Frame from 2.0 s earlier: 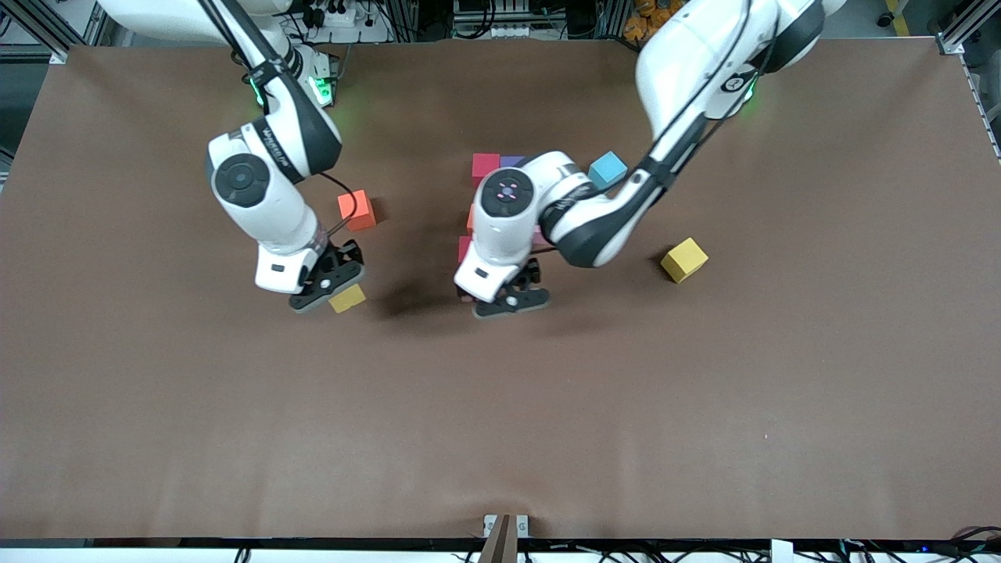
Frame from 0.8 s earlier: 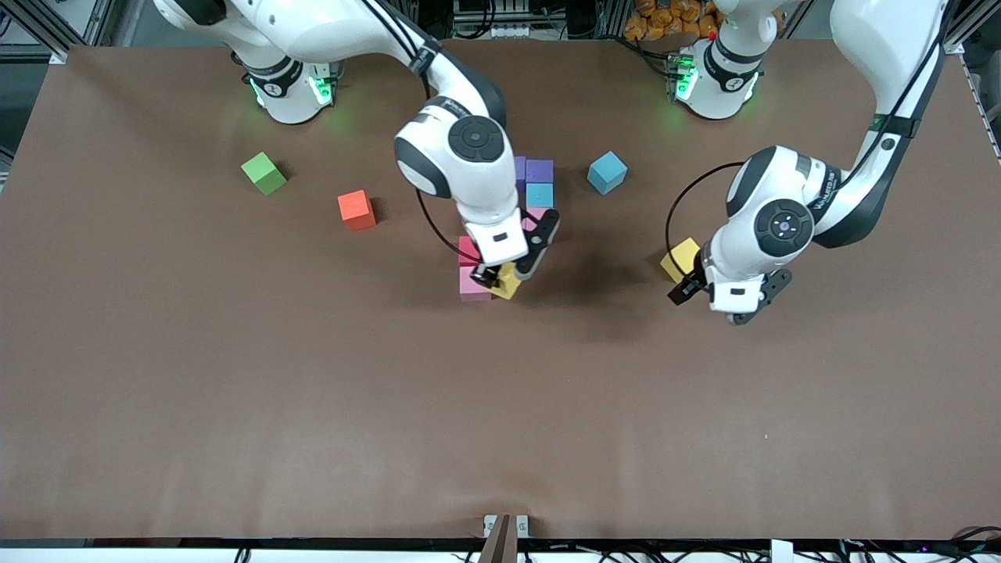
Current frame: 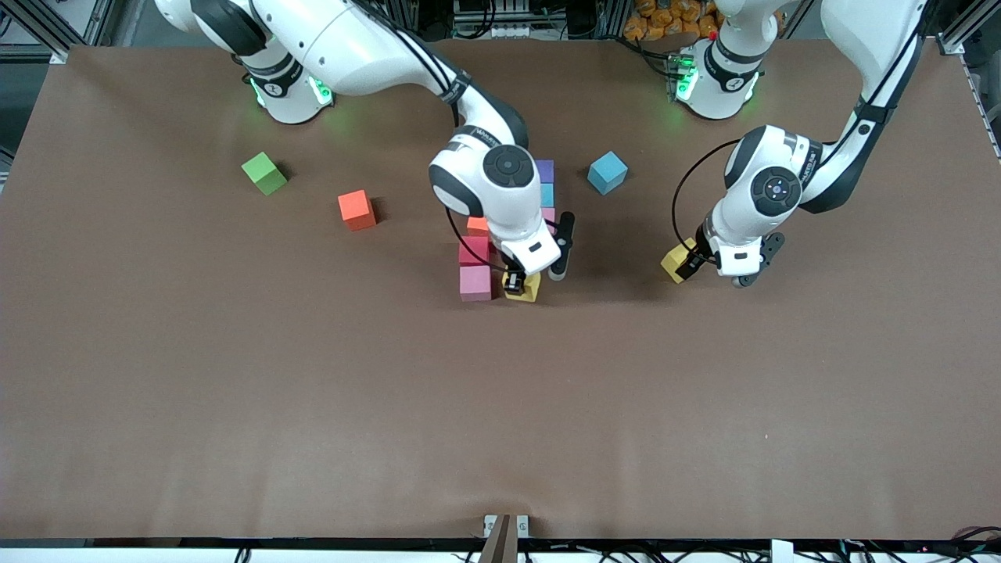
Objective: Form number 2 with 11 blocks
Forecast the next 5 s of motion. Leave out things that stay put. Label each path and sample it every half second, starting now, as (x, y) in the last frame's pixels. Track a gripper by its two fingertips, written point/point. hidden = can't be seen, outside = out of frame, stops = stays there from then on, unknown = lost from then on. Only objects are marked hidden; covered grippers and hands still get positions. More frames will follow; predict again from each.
yellow block: (683, 260) (683, 260) (683, 260) (683, 260) (683, 260) (688, 262) (695, 266) (700, 273) (674, 284) (623, 288) (572, 284)
robot's left gripper: (683, 272)/(707, 241) (678, 274)/(701, 245) (673, 273)/(696, 244) (677, 274)/(702, 246) (678, 274)/(703, 247) (682, 274)/(698, 255) (691, 281)/(707, 261) (698, 291)/(713, 269) (688, 307)/(697, 283) (622, 307)/(628, 281) (571, 302)/(574, 275)
robot's right gripper: (518, 291)/(522, 270) (510, 294)/(512, 273) (509, 292)/(512, 271) (510, 292)/(512, 271) (506, 293)/(508, 272) (498, 293)/(501, 272) (499, 295)/(503, 267) (501, 297)/(506, 260) (492, 287)/(499, 248) (398, 292)/(418, 252) (262, 293)/(305, 256)

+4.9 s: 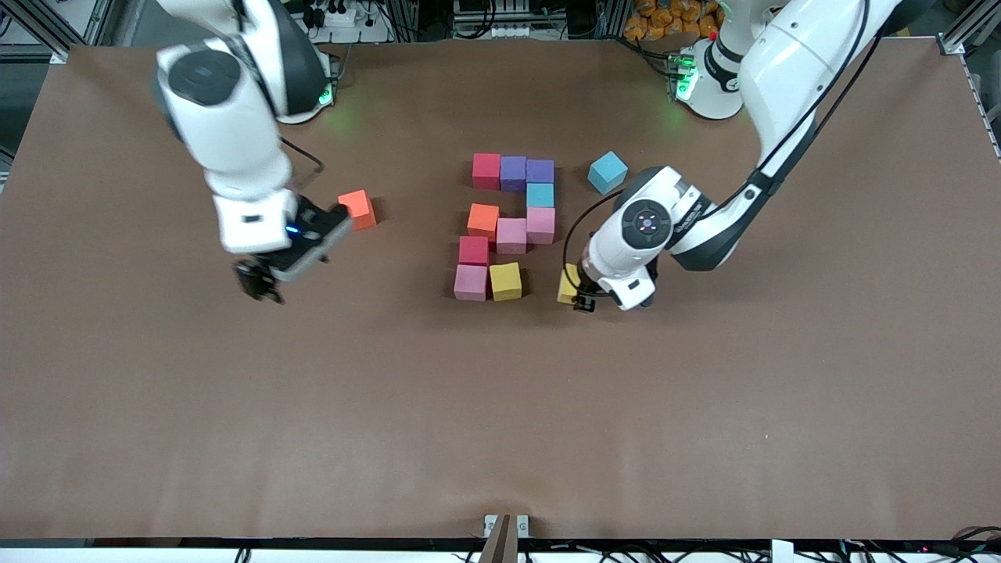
yellow block: (576, 285) (555, 280) (545, 275) (541, 279) (539, 281) (536, 284) stops
robot's left gripper: (577, 302)/(581, 275) (556, 295)/(557, 269) (545, 286)/(545, 260) (544, 296)/(543, 270) (542, 297)/(542, 272) (538, 300)/(538, 275) (541, 306)/(541, 280) (536, 307)/(537, 282) stops
robot's right gripper: (282, 301)/(323, 263) (190, 281)/(247, 252) (129, 282)/(192, 261) (54, 250)/(122, 238) (10, 216)/(82, 207) (42, 226)/(110, 214) (32, 223)/(100, 212) (1, 226)/(71, 219) outside/(49, 217) outside/(37, 215) outside/(34, 211)

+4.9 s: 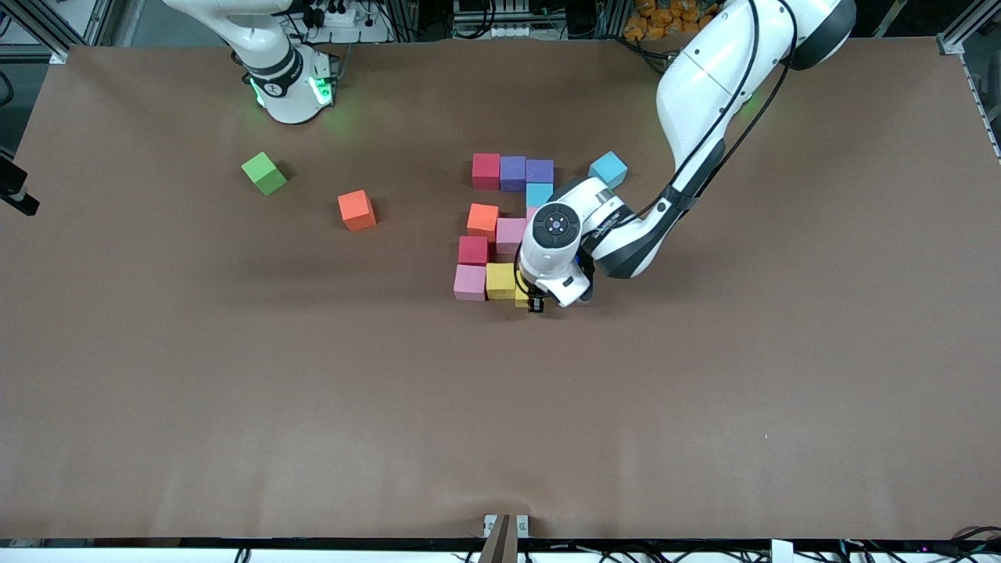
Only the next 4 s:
robot's left gripper: (533, 304)/(533, 279) (538, 304)/(539, 265) (559, 303)/(563, 262) (619, 329)/(627, 284) (719, 341)/(737, 293) (820, 302)/(859, 261) (858, 210)/(923, 190) (881, 174)/(955, 168) (860, 185)/(932, 185)
robot's right gripper: outside/(35, 211) outside/(25, 210) outside/(21, 209) outside/(14, 207) outside/(6, 206) outside/(5, 206) outside/(4, 206) outside/(1, 203) outside/(32, 196)

